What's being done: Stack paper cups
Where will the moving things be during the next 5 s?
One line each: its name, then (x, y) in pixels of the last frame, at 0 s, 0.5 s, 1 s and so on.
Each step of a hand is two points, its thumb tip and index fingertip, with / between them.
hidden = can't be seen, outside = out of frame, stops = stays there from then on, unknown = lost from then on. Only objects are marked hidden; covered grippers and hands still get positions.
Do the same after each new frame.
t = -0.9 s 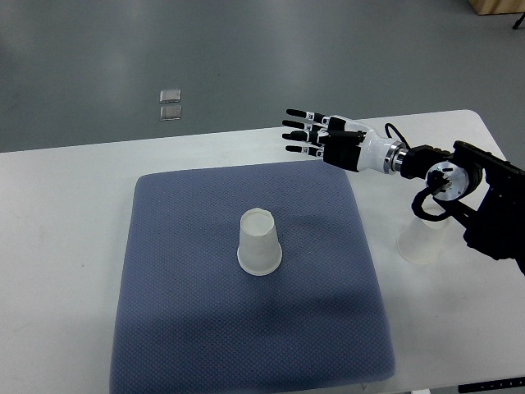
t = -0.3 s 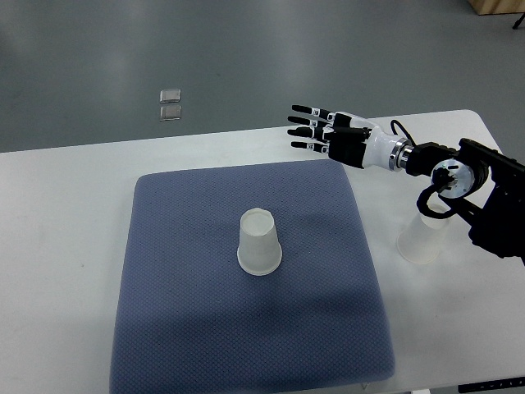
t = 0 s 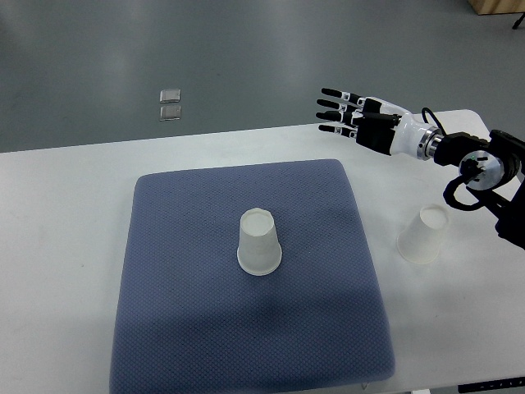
white paper cup: (423, 235) (423, 235) (423, 235) (423, 235) (423, 235) (421, 233) (397, 188) (307, 174) (262, 196) (256, 203) (259, 233)
five-fingered robot hand: (326, 116)/(322, 91) (386, 134)/(362, 102) (418, 193)/(381, 143) (445, 235)/(402, 191) (445, 243)/(407, 204) (440, 235)/(412, 211) (418, 189)/(387, 166) (332, 170)/(293, 150) (287, 191)/(244, 174) (279, 198)/(238, 182) (289, 200)/(232, 159)

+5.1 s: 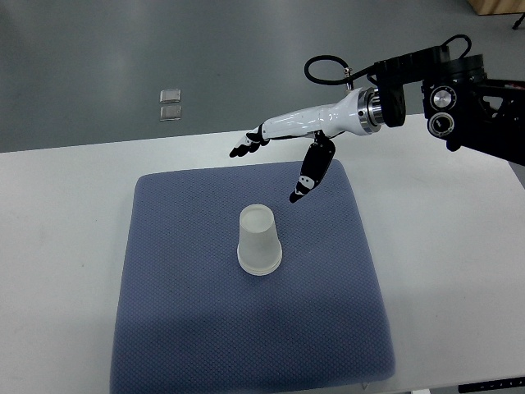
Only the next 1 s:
five-fingered robot hand: (290, 200)/(231, 155) (297, 166)/(266, 132) (303, 132)/(302, 110)

